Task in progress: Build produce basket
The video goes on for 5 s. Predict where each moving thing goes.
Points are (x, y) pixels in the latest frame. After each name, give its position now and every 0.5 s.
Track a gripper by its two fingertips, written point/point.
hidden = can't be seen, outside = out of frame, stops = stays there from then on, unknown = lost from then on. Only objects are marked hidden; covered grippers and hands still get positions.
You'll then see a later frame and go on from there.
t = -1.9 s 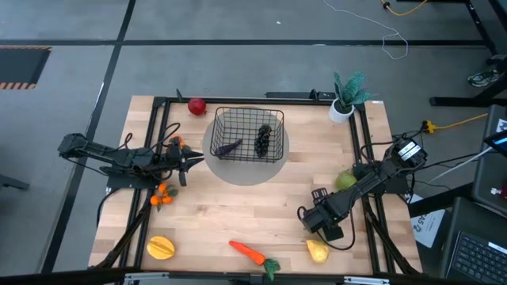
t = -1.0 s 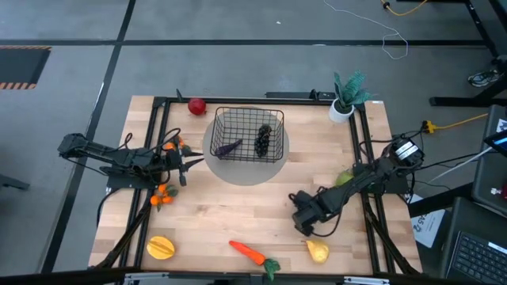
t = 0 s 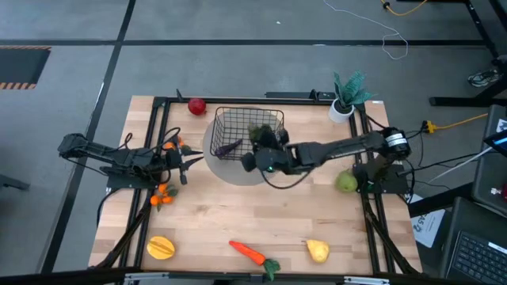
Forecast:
green cucumber: (256, 134) (251, 133) (247, 131) stops
robot's left gripper: (203, 152)/(204, 156) (202, 150)/(203, 154) (202, 150)/(203, 153) (202, 150)/(203, 153) (203, 151)/(204, 154) (203, 151)/(204, 154) (202, 150)/(203, 153) (196, 140)/(198, 143) (185, 133)/(191, 141) (180, 140)/(187, 146) (174, 143)/(182, 148)
robot's right gripper: (250, 139)/(252, 138) (238, 135)/(243, 132) (236, 137)/(244, 132) (249, 145)/(257, 140) (264, 174)/(271, 168) (261, 181)/(268, 175) stops

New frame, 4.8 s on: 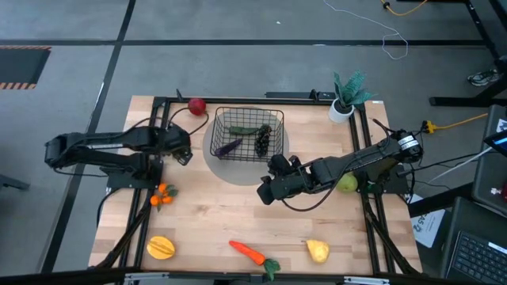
cluster of small oranges: hidden hidden (173, 146) (178, 141) (182, 136) (186, 131) (200, 131) (214, 132) (226, 133) (232, 136) (244, 145)
robot's left gripper: (176, 142)/(183, 148) (176, 142)/(184, 147) (175, 140)/(183, 146) (177, 141)/(181, 144) (181, 142)/(181, 142) (190, 120)/(190, 120) (220, 114)/(220, 114) (225, 118)/(225, 118) (226, 127)/(226, 127) (232, 132)/(231, 133) (234, 131)/(234, 137)

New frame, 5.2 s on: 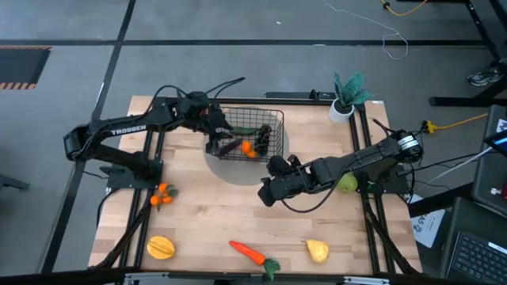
robot's left gripper: (233, 129)/(233, 136) (217, 129)/(218, 135) (215, 130)/(216, 137) (215, 130)/(216, 137) (210, 129)/(211, 135) (209, 129)/(211, 135) (204, 131)/(206, 137) stops
robot's right gripper: (261, 181)/(267, 174) (261, 181)/(267, 174) (260, 180)/(267, 174) (260, 181)/(267, 174) (260, 180)/(267, 174) (260, 180)/(267, 174) (259, 178)/(266, 173) (271, 197)/(276, 191) (327, 198)/(337, 197) (348, 192)/(357, 192) (349, 193)/(358, 193)

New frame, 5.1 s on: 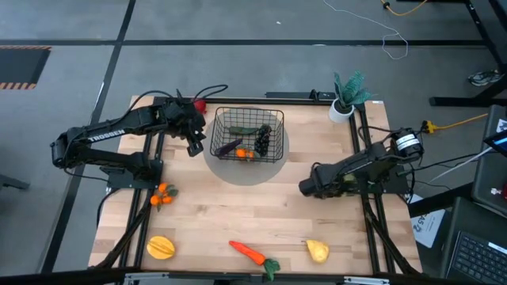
green pear: (346, 181) (345, 177) hidden hidden (336, 166) (337, 169) (333, 167) stops
robot's right gripper: (339, 195)/(348, 194) (327, 180)/(336, 180) (352, 191)/(361, 191) (353, 188)/(361, 190) (329, 176)/(338, 178) (341, 178)/(350, 180) (322, 174)/(330, 176) (316, 177)/(325, 178) (316, 180)/(325, 182) (323, 184)/(332, 184) (335, 187)/(344, 186)

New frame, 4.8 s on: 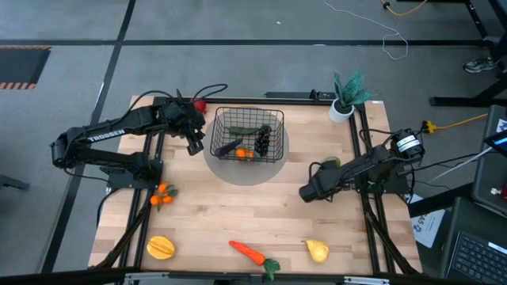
green pear: (331, 166) (331, 166) (331, 166) (331, 166) (327, 165) (309, 156) (288, 146) (266, 136) (248, 127) (245, 126) (245, 124)
robot's right gripper: (334, 184)/(343, 183) (336, 185)/(345, 184) (337, 181)/(343, 181) (336, 181)/(340, 180) (336, 181)/(336, 181) (320, 168)/(320, 168) (306, 152)/(306, 152) (274, 136)/(274, 136) (258, 137)/(258, 137) stops

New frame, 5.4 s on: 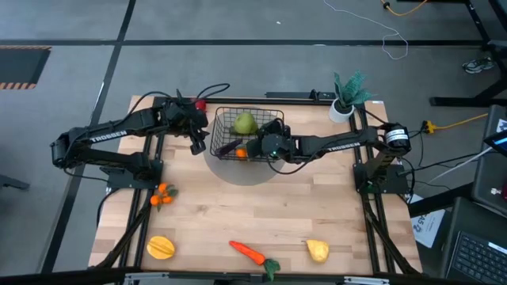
robot's right gripper: (256, 132)/(256, 132) (253, 133)/(258, 131) (245, 131)/(250, 128) (250, 180)/(253, 175) (255, 199)/(259, 194) (255, 199)/(259, 194) (257, 207)/(261, 203) (274, 243)/(281, 242) (288, 263)/(295, 262) (301, 241)/(307, 238) (297, 238)/(302, 234)

